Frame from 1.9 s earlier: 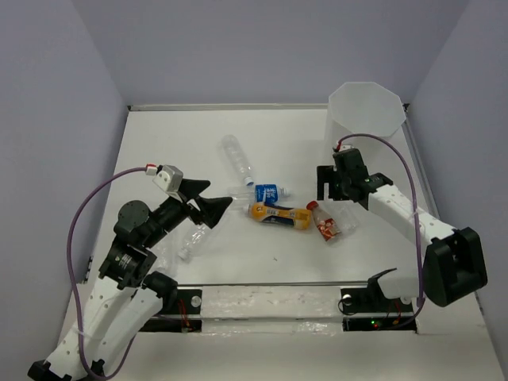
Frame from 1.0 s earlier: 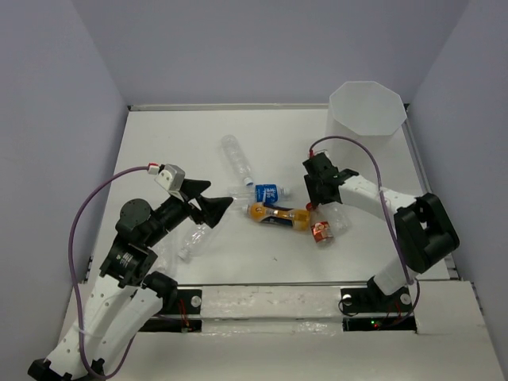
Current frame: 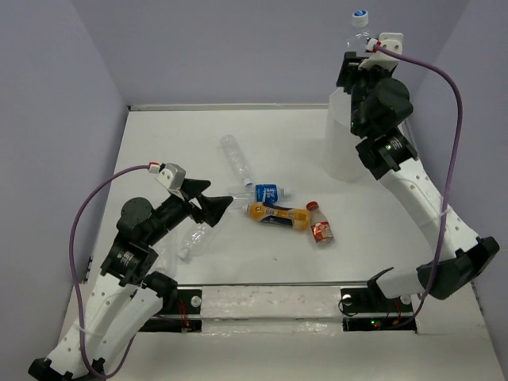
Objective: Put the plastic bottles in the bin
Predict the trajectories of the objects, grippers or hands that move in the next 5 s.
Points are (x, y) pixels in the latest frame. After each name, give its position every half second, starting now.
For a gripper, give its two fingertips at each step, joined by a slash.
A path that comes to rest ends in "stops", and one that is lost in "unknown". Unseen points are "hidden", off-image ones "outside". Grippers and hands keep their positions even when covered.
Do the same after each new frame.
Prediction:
clear bottle with blue-and-white cap: (358, 60) hidden (365, 145) hidden hidden hidden hidden hidden hidden hidden hidden
orange bottle: (279, 215) (279, 215) (279, 215) (278, 216) (273, 225) (271, 201) (335, 96) (358, 93) (365, 115) (368, 121) (368, 121)
robot's left gripper: (211, 182)/(233, 197) (209, 181)/(231, 196) (192, 176)/(218, 184) (177, 176)/(205, 177) (177, 176)/(205, 177) (177, 176)/(205, 177) (176, 176)/(204, 178) (177, 176)/(205, 179) stops
robot's right gripper: (352, 54)/(376, 56) (367, 69)/(398, 74) (275, 154)/(284, 148) (257, 221)/(271, 203) (254, 230)/(265, 213) (252, 216)/(261, 201) (339, 55)/(363, 54) (363, 79)/(393, 84) (317, 122)/(341, 121) (310, 199)/(334, 197) (304, 216)/(325, 213)

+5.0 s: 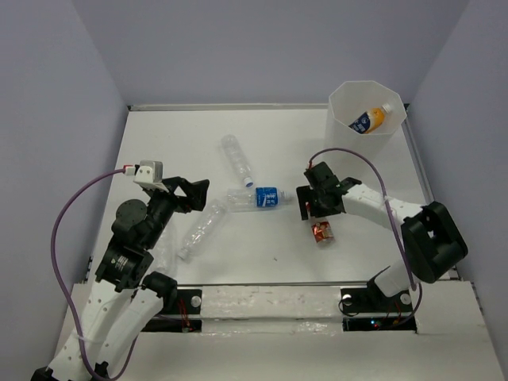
small bottle with red cap and label: (320, 224) (317, 222) (323, 152) (352, 118) (346, 119) stops
clear bottle with blue-and-white cap: (237, 160) (237, 160) (237, 160) (237, 160) (237, 160) (237, 160) (238, 160) (241, 157) (258, 125) (364, 62) (364, 112)
robot's right gripper: (304, 216)/(325, 213) (307, 217)/(319, 214) (315, 139)/(331, 137) (377, 67)/(393, 70) (339, 66)/(369, 67) (229, 117)/(251, 108) (223, 149)/(242, 141) (228, 148)/(239, 143) (232, 104)/(246, 99) (378, 14)/(400, 18) (369, 76)/(396, 78)

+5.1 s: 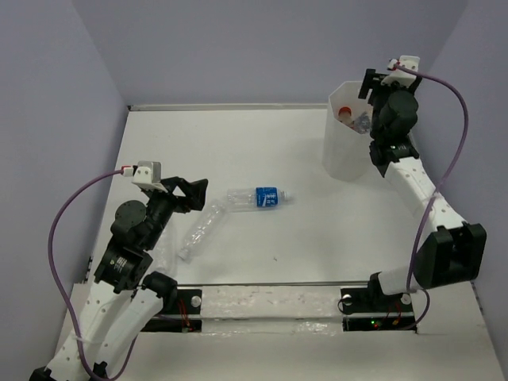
clear bottle with blue label: (259, 198) (259, 198) (260, 196) (263, 189) (272, 155) (364, 77) (370, 110) (373, 112) stops
robot's left gripper: (180, 177)/(207, 179) (176, 176)/(204, 177) (166, 175)/(195, 174) stops
robot's right gripper: (373, 72)/(401, 76) (291, 123)/(293, 121) (242, 195)/(254, 174) (248, 207)/(254, 192) (260, 153)/(272, 140) (360, 61)/(381, 61) (362, 82)/(391, 87) (313, 107)/(339, 108) (230, 197)/(253, 196) (206, 209)/(226, 214) (198, 204)/(216, 210)

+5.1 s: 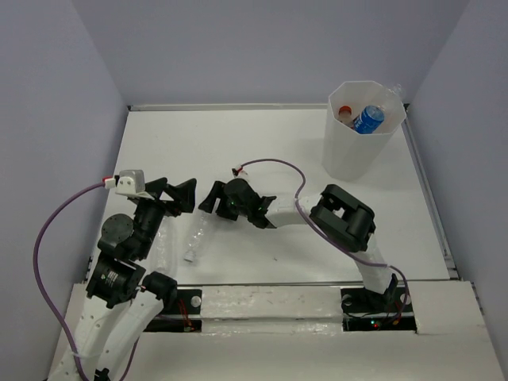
clear bottle with white cap: (202, 229) (276, 150) (345, 77) (359, 86) (366, 96) stops
clear bottle with white cap: (164, 244) (164, 244) (164, 244) (164, 244) (164, 244) (164, 244) (165, 244) (166, 243) (212, 203) (325, 91) (358, 80)
robot's left gripper: (167, 176)/(196, 177) (167, 176)/(196, 178) (168, 177)/(197, 178) (169, 177)/(198, 178) (170, 177)/(198, 178) (157, 173)/(187, 172) (129, 165)/(159, 165) (140, 168)/(170, 168) (145, 172)/(175, 172) (175, 184)/(203, 186) (177, 183)/(205, 186)
robot's right gripper: (200, 205)/(216, 210) (234, 180)/(250, 183) (357, 47)/(382, 55) (361, 55)/(386, 57) (348, 62)/(383, 64) (206, 168)/(230, 158) (165, 202)/(187, 198) (147, 229)/(169, 223) (176, 222)/(188, 217) (310, 75)/(326, 76) (348, 61)/(366, 61)

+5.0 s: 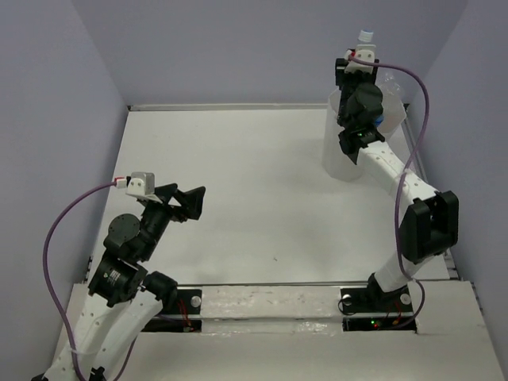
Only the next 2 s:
clear bottle with white cap: (358, 79) (359, 100) (350, 104) (342, 106) (342, 106)
robot's left gripper: (177, 183)/(205, 186) (178, 183)/(205, 186) (177, 180)/(204, 184) (175, 167)/(203, 172) (174, 160)/(202, 168)
robot's right gripper: (350, 56)/(368, 56) (350, 82)/(369, 83) (355, 76)/(388, 83) (362, 77)/(393, 81) (327, 175)/(341, 160)

